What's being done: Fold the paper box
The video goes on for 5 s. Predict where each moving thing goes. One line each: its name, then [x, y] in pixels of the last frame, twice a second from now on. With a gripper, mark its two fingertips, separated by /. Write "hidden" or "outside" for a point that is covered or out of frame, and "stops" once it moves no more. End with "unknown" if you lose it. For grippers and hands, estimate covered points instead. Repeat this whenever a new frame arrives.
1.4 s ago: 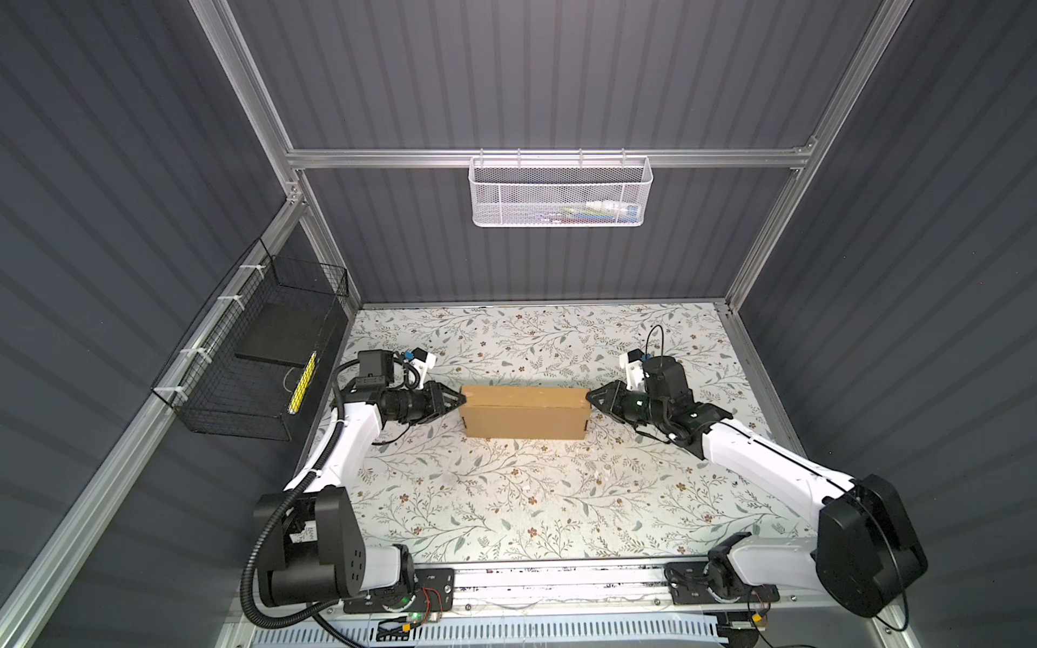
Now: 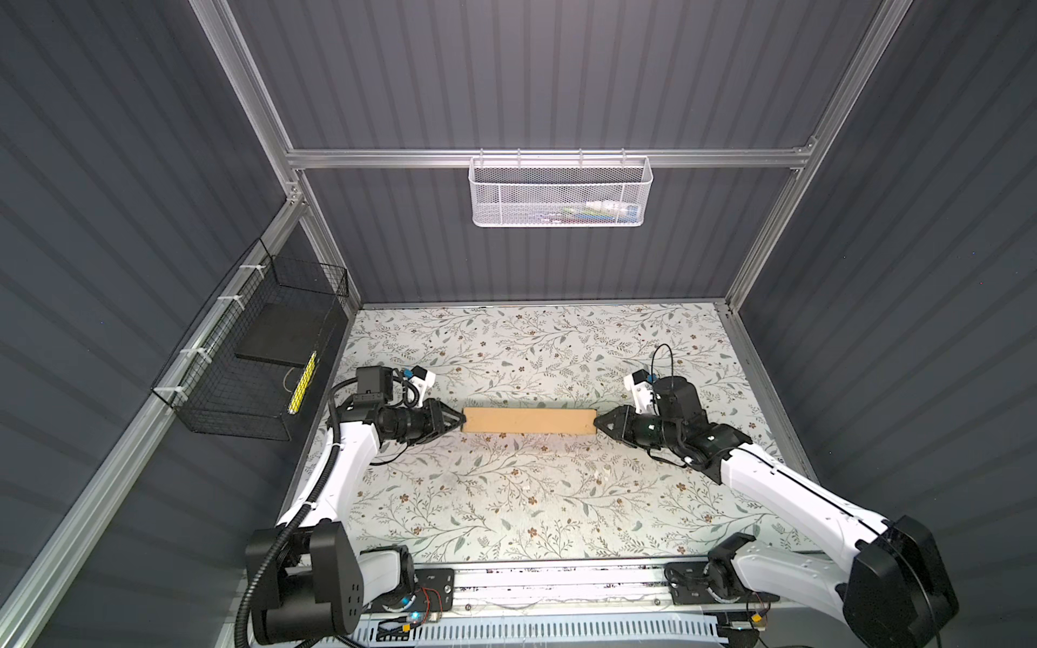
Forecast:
robot's left gripper: [458, 423]/[465, 419] [458, 427]/[465, 423] [453, 422]/[464, 415] [440, 402]/[465, 389] [421, 387]/[453, 374] [393, 381]/[431, 368] [377, 400]/[416, 387] [384, 405]/[422, 394] [396, 398]/[433, 392] [409, 391]/[445, 390] [411, 395]/[446, 395]
robot's right gripper: [595, 422]/[600, 425] [600, 433]/[606, 436] [603, 429]/[613, 433] [602, 421]/[621, 427] [615, 405]/[647, 415] [647, 403]/[685, 413] [660, 396]/[702, 402] [672, 395]/[717, 402] [674, 395]/[719, 402] [683, 392]/[726, 401] [686, 393]/[729, 403]

